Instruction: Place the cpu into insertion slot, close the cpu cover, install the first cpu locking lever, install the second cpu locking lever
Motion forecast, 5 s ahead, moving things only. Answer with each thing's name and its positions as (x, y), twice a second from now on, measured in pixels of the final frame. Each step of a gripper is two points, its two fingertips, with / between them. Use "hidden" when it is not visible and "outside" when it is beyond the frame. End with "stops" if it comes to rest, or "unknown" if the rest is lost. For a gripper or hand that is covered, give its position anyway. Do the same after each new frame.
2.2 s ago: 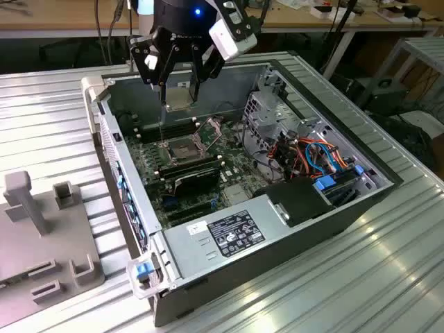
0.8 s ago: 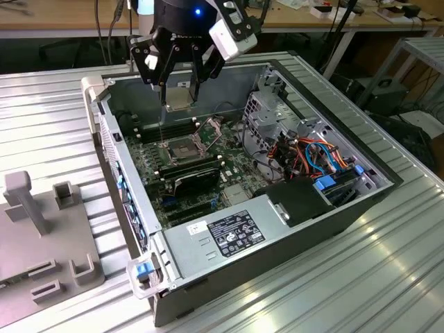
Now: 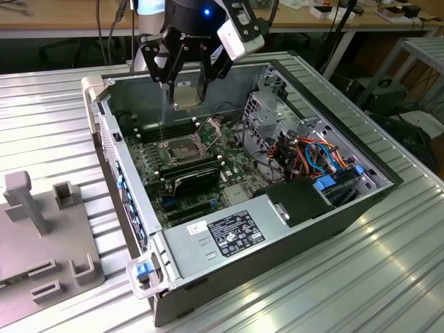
square silver CPU: (187, 98) (187, 99) (188, 101) (188, 103) (190, 106) (192, 108) (192, 110) (192, 111) (191, 112) (190, 113) (189, 115)
gripper: (199, 99)/(172, 101) (200, 100)/(173, 101) (201, 102)/(174, 102) (202, 105)/(175, 104) (205, 107)/(178, 105) (206, 111)/(180, 108) (207, 114)/(181, 110) (205, 111)/(180, 106) (202, 107)/(178, 102) (202, 114)/(179, 108) (201, 120)/(180, 112)

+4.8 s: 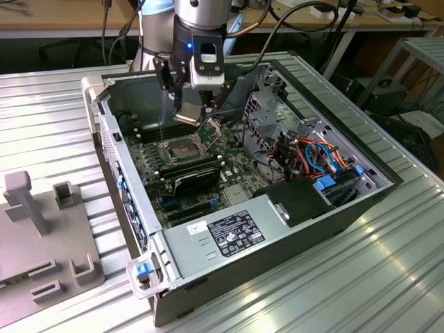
square silver CPU: (189, 114) (188, 117) (188, 117) (188, 119) (187, 123) (186, 127) (185, 129) (185, 130) (185, 131) (185, 133) (185, 135)
gripper: (201, 119)/(179, 111) (201, 123)/(180, 114) (200, 123)/(179, 114) (199, 124)/(180, 114) (198, 128)/(180, 118) (197, 134)/(181, 123) (196, 137)/(182, 125) (196, 137)/(182, 125) (196, 138)/(182, 125) (195, 141)/(182, 128) (194, 143)/(182, 130)

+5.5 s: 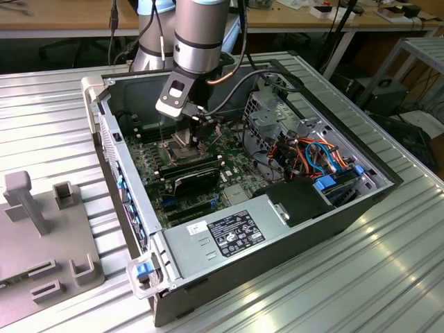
square silver CPU: (185, 137) (184, 138) (184, 138) (184, 139) (184, 140) (183, 141) (183, 142) (183, 144) (183, 145) stops
gripper: (193, 144)/(182, 131) (193, 145)/(183, 131) (192, 145)/(182, 131) (191, 145)/(182, 131) (190, 147)/(182, 133) (190, 147)/(183, 133) (189, 149)/(182, 135) (189, 150)/(182, 136) (189, 152)/(181, 139) stops

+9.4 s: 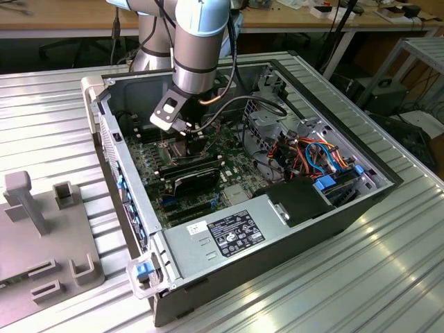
gripper: (189, 156)/(181, 141) (190, 156)/(181, 140) (189, 156)/(181, 140) (189, 156)/(181, 140) (189, 156)/(181, 140) (189, 155)/(181, 139) (190, 152)/(181, 136) (190, 148)/(182, 132) (188, 146)/(183, 136) (186, 142)/(185, 140) (186, 141)/(186, 141)

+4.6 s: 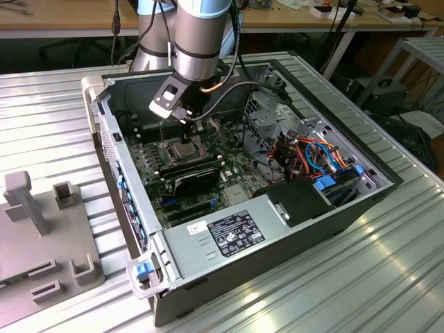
gripper: (186, 141)/(186, 141) (186, 141)/(186, 141) (186, 141)/(186, 141) (186, 141)/(186, 141) (186, 140)/(186, 140) (187, 137)/(186, 136) (187, 137)/(186, 136) (188, 136)/(188, 135) (193, 131)/(192, 131) (199, 130)/(199, 129) (206, 127)/(206, 127)

